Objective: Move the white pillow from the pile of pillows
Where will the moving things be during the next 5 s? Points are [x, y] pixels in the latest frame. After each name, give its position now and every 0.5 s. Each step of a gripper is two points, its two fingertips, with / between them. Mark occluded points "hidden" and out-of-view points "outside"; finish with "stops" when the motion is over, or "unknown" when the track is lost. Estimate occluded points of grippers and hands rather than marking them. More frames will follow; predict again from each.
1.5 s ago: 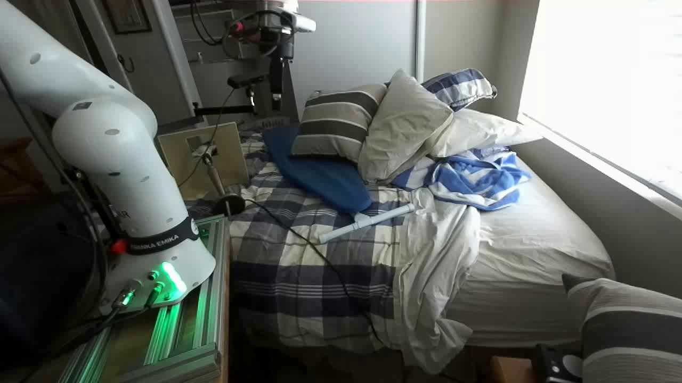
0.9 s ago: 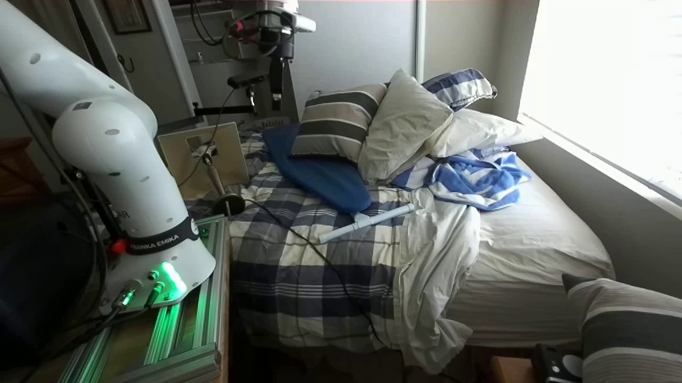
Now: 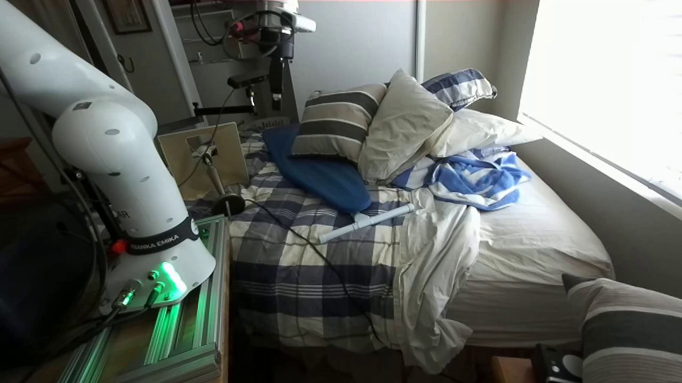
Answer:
gripper: [278, 110]/[279, 106] [278, 110]/[279, 106] [287, 103]/[287, 100] [322, 92]/[318, 92] [373, 81]/[354, 85] [410, 75]/[383, 81] [412, 75]/[384, 80] [413, 75]/[385, 81] [430, 92]/[402, 94] [439, 103]/[413, 104] [437, 108]/[413, 111]

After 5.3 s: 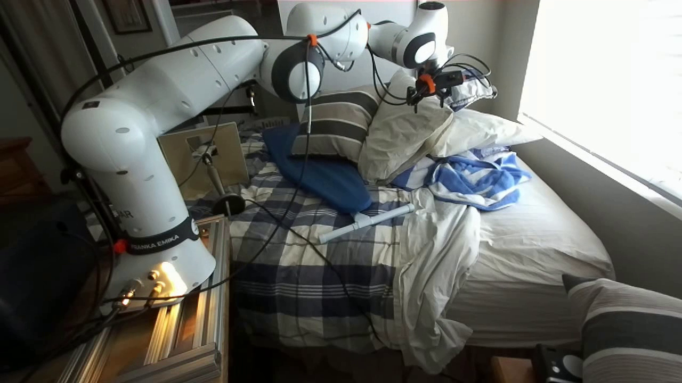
gripper: [441, 107]/[417, 112] [450, 107]/[426, 115] [449, 108]/[425, 116] [449, 108]/[425, 116] [458, 112]/[433, 118] [462, 122]/[437, 122] [458, 120]/[435, 116] [452, 103]/[429, 99] [441, 98]/[418, 95] [450, 114]/[426, 114] [434, 124]/[415, 123]

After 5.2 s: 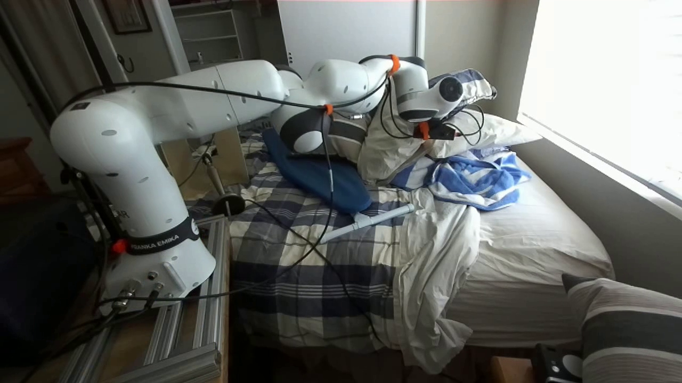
white pillow: [400, 126] [394, 124] [389, 117] [384, 111] [380, 109] [375, 108] [375, 108] [374, 112] [368, 114] stops
gripper: [428, 124]/[415, 123] [415, 115]/[412, 115] [401, 98]/[401, 98] [389, 66]/[389, 66] [376, 60]/[376, 60] [368, 69]/[368, 69] [366, 71]/[366, 71] [365, 77]/[365, 77] [348, 82]/[348, 82] [323, 84]/[323, 84] [318, 85]/[318, 85]

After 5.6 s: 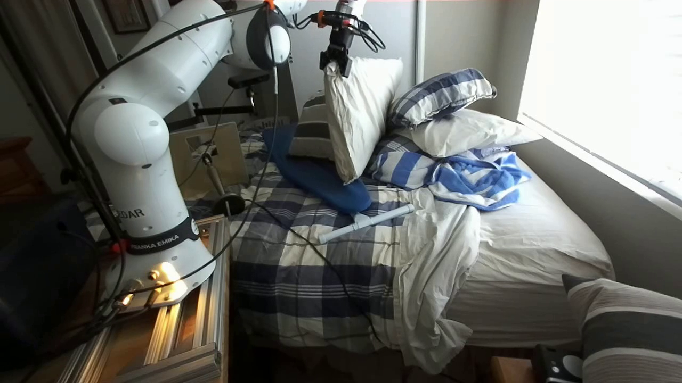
white pillow: [360, 114] [354, 112] [345, 112] [337, 113] [334, 113] [337, 115] [341, 119] [339, 125] [332, 130] [324, 136] [332, 160]
gripper: [330, 84]/[330, 84] [320, 80]/[320, 80] [306, 79]/[306, 79] [292, 78]/[292, 78] [286, 78]/[286, 78] [294, 82]/[294, 82] [316, 84]/[316, 84] [304, 94]/[304, 94] [286, 100]/[286, 100] [272, 110]/[272, 110] [271, 132]/[278, 136]

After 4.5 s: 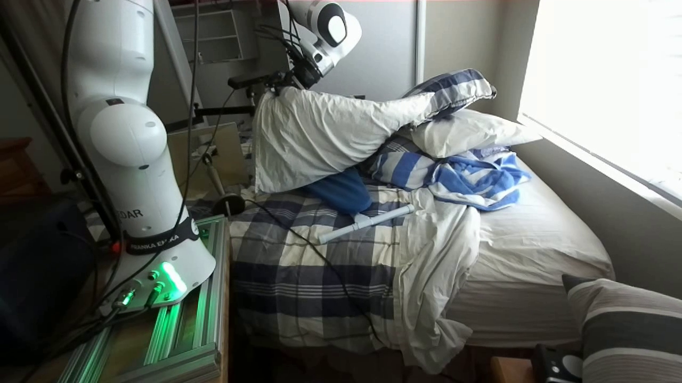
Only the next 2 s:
white pillow: [324, 135] [331, 157] [350, 192] stops
gripper: [272, 109]/[272, 109] [272, 131]/[278, 134] [270, 125]/[293, 130] [273, 100]/[296, 104] [277, 89]/[296, 93]

